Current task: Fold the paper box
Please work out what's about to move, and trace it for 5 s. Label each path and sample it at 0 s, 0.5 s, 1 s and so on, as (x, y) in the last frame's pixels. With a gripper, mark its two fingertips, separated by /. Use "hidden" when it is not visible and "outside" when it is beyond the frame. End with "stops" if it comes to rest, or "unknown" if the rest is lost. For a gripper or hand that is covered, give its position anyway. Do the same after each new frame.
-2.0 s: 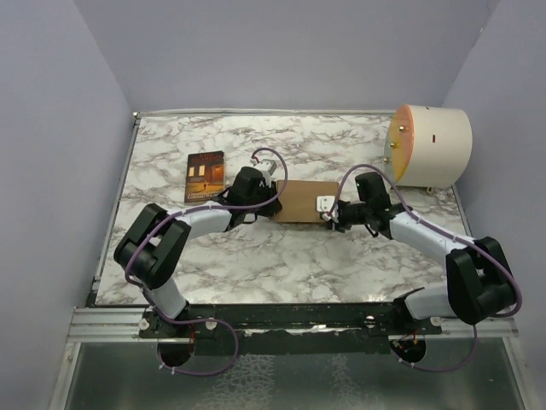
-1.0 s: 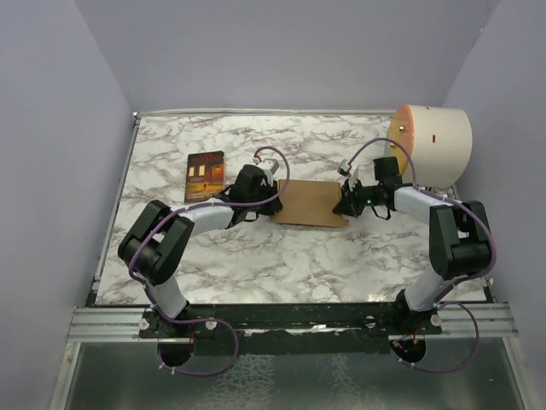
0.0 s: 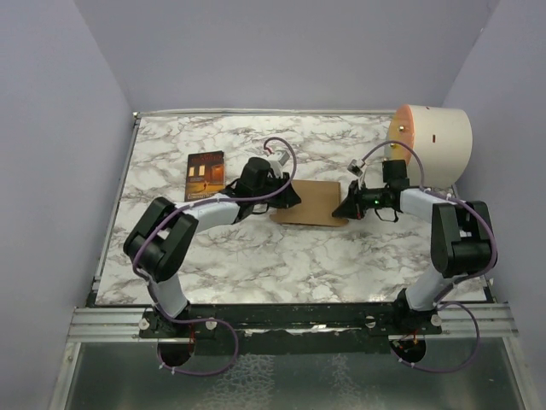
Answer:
brown cardboard box: (310, 203) (310, 203) (310, 203) (310, 203) (310, 203) (307, 205) (300, 215) (298, 216) (298, 218) stops
robot's left gripper: (298, 199)/(300, 200) (300, 208)/(302, 209) (271, 188)/(288, 191) (257, 200)/(276, 201) (258, 204)/(276, 203) (257, 214)/(274, 212) (255, 220)/(272, 216) (254, 222)/(269, 219) (254, 223)/(270, 220) (260, 223)/(275, 219) (267, 225)/(282, 220)
robot's right gripper: (332, 214)/(333, 213) (332, 212)/(333, 211) (335, 202)/(346, 188) (337, 199)/(347, 197) (340, 200)/(344, 200) (337, 202)/(339, 202) (329, 209)/(331, 209) (327, 213)/(331, 212) (330, 213)/(331, 213) stops

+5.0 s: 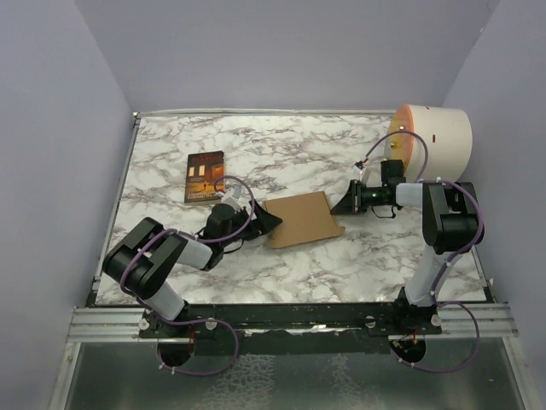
brown cardboard box: (302, 220) (302, 219) (303, 217) (301, 217) (299, 211) (295, 208) (292, 206) (293, 203) (302, 193) (306, 195) (303, 215)
robot's left gripper: (267, 225)/(282, 220) (272, 222)/(283, 216) (276, 219)/(281, 216) (274, 215)/(279, 211) (273, 208)/(278, 202) (273, 209)/(277, 201) (273, 209)/(276, 201) (271, 207)/(273, 199) (262, 206)/(267, 184) (242, 219)/(255, 206) (245, 229)/(260, 223)
robot's right gripper: (333, 212)/(334, 213) (333, 212)/(334, 213) (334, 212)/(336, 212) (339, 205)/(345, 200) (329, 222)/(329, 191) (302, 239)/(304, 206) (299, 225)/(302, 204) (299, 217)/(301, 206) (305, 208)/(308, 198) (309, 190)/(314, 183) (307, 211)/(309, 212)

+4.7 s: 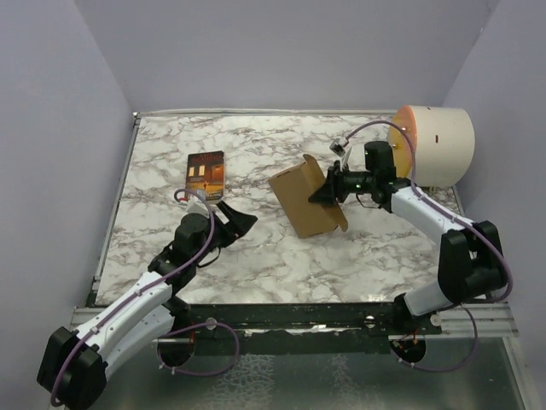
brown cardboard box: (306, 198) (301, 224) (302, 227) (304, 228) (306, 229) (307, 224) (304, 219) (299, 217) stops
robot's left gripper: (241, 226)/(256, 218) (249, 232)/(264, 227) (266, 231)/(285, 225) (263, 233)/(284, 229) (267, 227)/(288, 226) (267, 221)/(288, 221) (268, 209)/(289, 212) (263, 200)/(285, 205) (258, 198)/(281, 203) (264, 213)/(282, 216) (269, 216)/(285, 217)
robot's right gripper: (309, 199)/(312, 195) (306, 216)/(308, 218) (305, 218)/(308, 220) (307, 219)/(312, 220) (314, 218)/(326, 213) (326, 214)/(327, 213) (324, 225)/(325, 224) (315, 233)/(317, 230) (320, 226)/(331, 219) (316, 218)/(328, 224) (315, 214)/(326, 222)

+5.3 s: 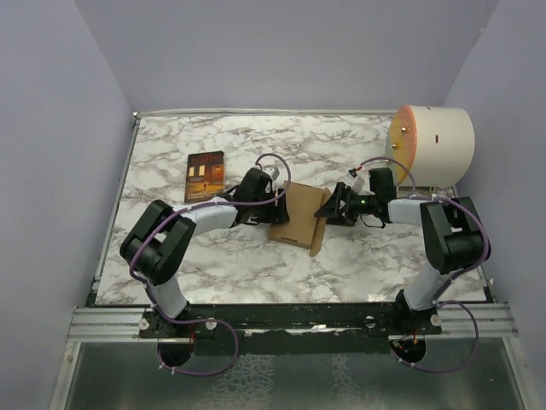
robot's right gripper: (315, 214)/(325, 221) (314, 213)/(323, 219) (310, 212)/(317, 217) (309, 216)/(315, 222) (311, 219)/(317, 222) (315, 221)/(318, 222) (318, 220)/(325, 220) (327, 219)/(334, 217) (336, 222)/(340, 206) (331, 258)/(326, 239) (325, 254)/(320, 241)

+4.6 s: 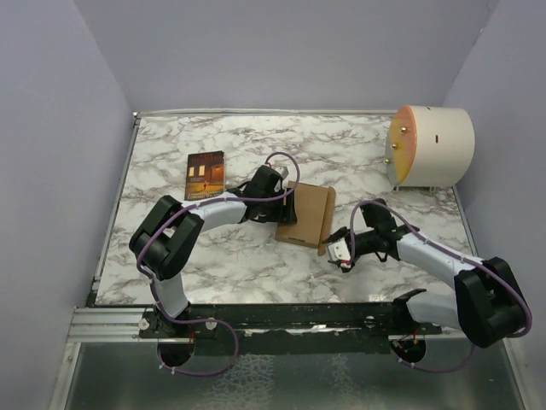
robot's left gripper: (280, 219)/(296, 221) (280, 220)/(296, 221) (279, 219)/(295, 221) (278, 219)/(294, 221) (278, 219)/(294, 221) (277, 219)/(293, 221) (277, 218)/(293, 220) (277, 211)/(292, 214) (279, 209)/(294, 213) (281, 207)/(295, 212) (290, 200)/(300, 204)
robot's right gripper: (328, 259)/(322, 242) (325, 252)/(321, 240) (339, 207)/(343, 189) (331, 192)/(337, 184) (330, 193)/(335, 188) (331, 192)/(336, 187) (327, 198)/(330, 191) (328, 203)/(330, 193) (328, 210)/(328, 208) (323, 221)/(323, 219) (310, 243)/(309, 241)

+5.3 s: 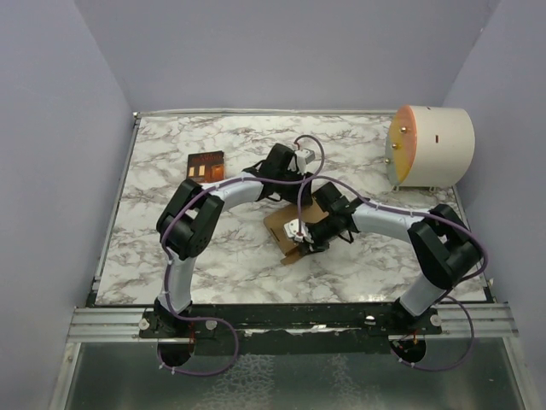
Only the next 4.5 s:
robot's left gripper: (301, 197)/(311, 202) (283, 172)/(298, 177) (258, 233)/(259, 233) (272, 215)/(273, 215) (284, 193)/(287, 194) (261, 212)/(269, 212) (280, 255)/(289, 250) (285, 245)/(293, 238) (287, 242)/(293, 231) (291, 240)/(295, 229)
robot's right gripper: (301, 255)/(299, 249) (329, 225)/(328, 211) (341, 214)/(342, 212) (342, 223)/(342, 220) (334, 235)/(333, 231) (341, 241)/(337, 213) (339, 251)/(330, 220) (338, 249)/(327, 220) stops

